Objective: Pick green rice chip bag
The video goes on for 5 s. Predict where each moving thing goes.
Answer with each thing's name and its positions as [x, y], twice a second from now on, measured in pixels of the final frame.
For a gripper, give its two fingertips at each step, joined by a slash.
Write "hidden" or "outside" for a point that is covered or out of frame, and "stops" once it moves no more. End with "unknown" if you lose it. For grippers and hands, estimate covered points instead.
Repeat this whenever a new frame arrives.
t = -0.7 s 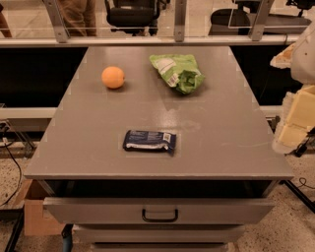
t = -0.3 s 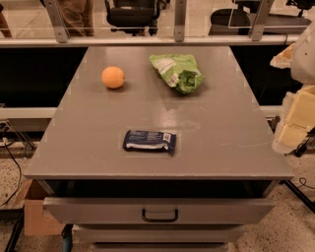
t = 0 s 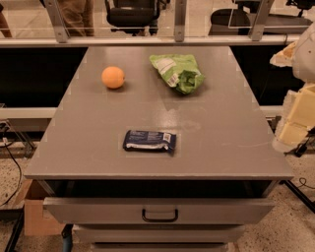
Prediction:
robot gripper: [279, 148]/[271, 62] [276, 135]/[272, 56] [262, 125]/[271, 55] [245, 117]/[267, 57] [230, 109]/[257, 60] [226, 109]/[254, 60] [215, 109]/[245, 61] [203, 108]/[232, 60] [194, 104]/[221, 59] [186, 101]/[211, 58] [182, 96]/[203, 61]

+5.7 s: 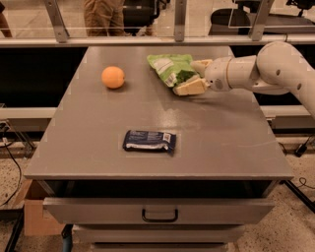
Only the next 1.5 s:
green rice chip bag: [175, 71] [173, 69] [169, 65] [166, 62]
robot gripper: [175, 91]/[191, 64] [175, 85]/[188, 63] [175, 75]/[183, 57] [176, 67]/[179, 51]

